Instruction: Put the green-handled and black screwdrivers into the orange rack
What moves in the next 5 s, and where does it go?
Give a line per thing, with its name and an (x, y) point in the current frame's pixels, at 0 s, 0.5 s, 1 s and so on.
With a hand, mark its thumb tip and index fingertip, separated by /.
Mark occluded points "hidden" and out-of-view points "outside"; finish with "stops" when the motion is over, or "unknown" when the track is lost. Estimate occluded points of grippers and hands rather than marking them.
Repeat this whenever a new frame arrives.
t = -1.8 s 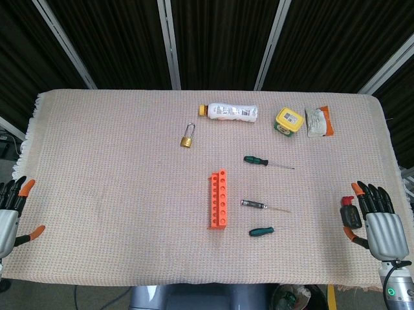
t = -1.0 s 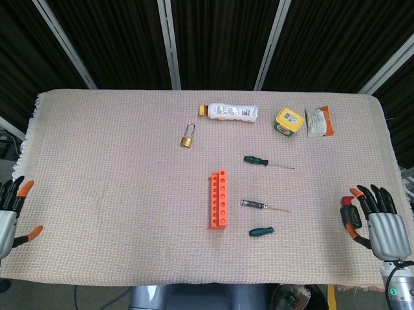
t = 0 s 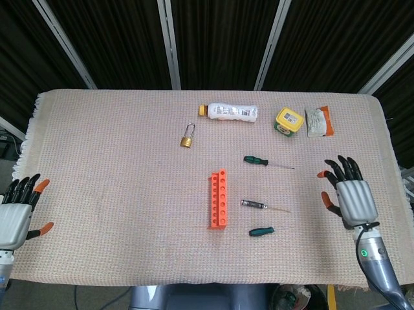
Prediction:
left robot hand: (52, 223)/(49, 180) (50, 223)/(46, 181) (49, 225)/(45, 182) stops
right robot hand: (323, 192)/(318, 176) (293, 176)/(285, 159) (269, 167)/(261, 153) (259, 161)/(253, 152) (259, 159)/(253, 151) (258, 164)/(252, 156) (261, 168)/(254, 156) (261, 171)/(255, 159) (258, 172)/(253, 162) (257, 172)/(253, 163) (259, 173)/(255, 165)

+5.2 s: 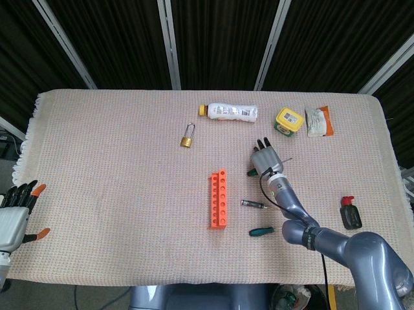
green and black screwdriver: (266, 167) (253, 176) (246, 177) (244, 179) (239, 181) (234, 188) (232, 191) (231, 192) (230, 198) (229, 201) (228, 200)
left robot hand: (49, 229)/(45, 185) (49, 226)/(45, 181) (54, 229)/(53, 183) (55, 227)/(54, 182) (55, 227)/(54, 182) (53, 225)/(51, 180) stops
right robot hand: (259, 173)/(256, 166) (251, 179)/(247, 170) (245, 183)/(243, 169) (242, 184)/(241, 171) (237, 186)/(236, 175) (233, 193)/(231, 182) (231, 196)/(229, 184) (231, 197)/(228, 186) (230, 202)/(227, 191) (229, 205)/(226, 194) (228, 206)/(223, 192)

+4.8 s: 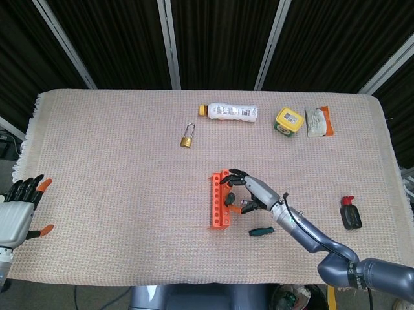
green and black screwdriver: (228, 201) (228, 199) (227, 200) (223, 204) (221, 207) stops
right robot hand: (229, 206)/(226, 194) (228, 207)/(220, 188) (228, 211)/(220, 193) (224, 216)/(216, 200) (223, 220)/(213, 203) (245, 196)/(236, 178) (270, 198)/(264, 185) (261, 203)/(255, 190) (253, 208)/(247, 195) stops

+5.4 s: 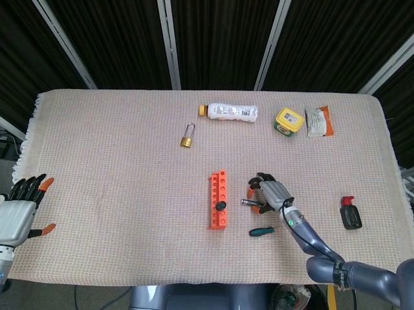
black screwdriver with silver cap: (261, 205) (261, 199) (267, 194) (274, 188) (276, 187) (276, 187) (273, 186) (261, 183) (246, 176) (233, 173) (227, 174)
right robot hand: (252, 207)/(249, 198) (253, 204)/(250, 198) (259, 200)/(256, 194) (270, 193)/(265, 186) (273, 192)/(267, 184) (271, 194)/(265, 186) (267, 193)/(263, 185) (258, 188)/(256, 179) (244, 180)/(244, 169) (232, 177)/(231, 165) (225, 179)/(225, 167)

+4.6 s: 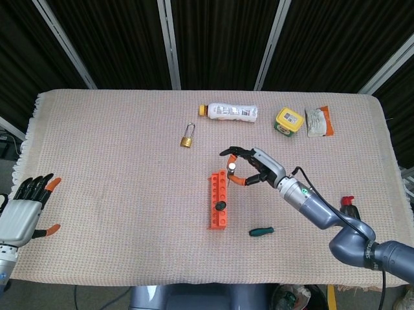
black screwdriver with silver cap: (230, 172) (226, 174) (223, 174) (220, 174) (220, 175) (222, 178) (223, 181) (223, 183) (223, 186) stops
right robot hand: (230, 177)/(229, 165) (224, 180)/(224, 167) (223, 180)/(222, 167) (220, 180)/(219, 167) (220, 181)/(219, 168) (221, 183)/(221, 170) (222, 186)/(221, 173) (221, 188)/(221, 175) (222, 191)/(221, 177) (221, 192)/(220, 177) (220, 193)/(217, 175)

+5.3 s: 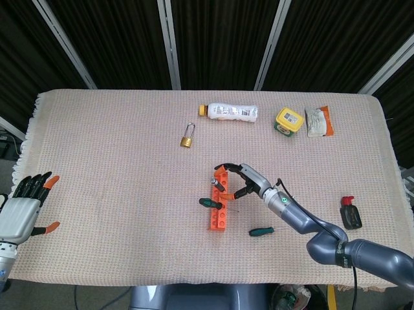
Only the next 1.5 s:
right robot hand: (220, 195)/(215, 174) (230, 187)/(223, 157) (266, 168)/(259, 147) (326, 184)/(325, 155)

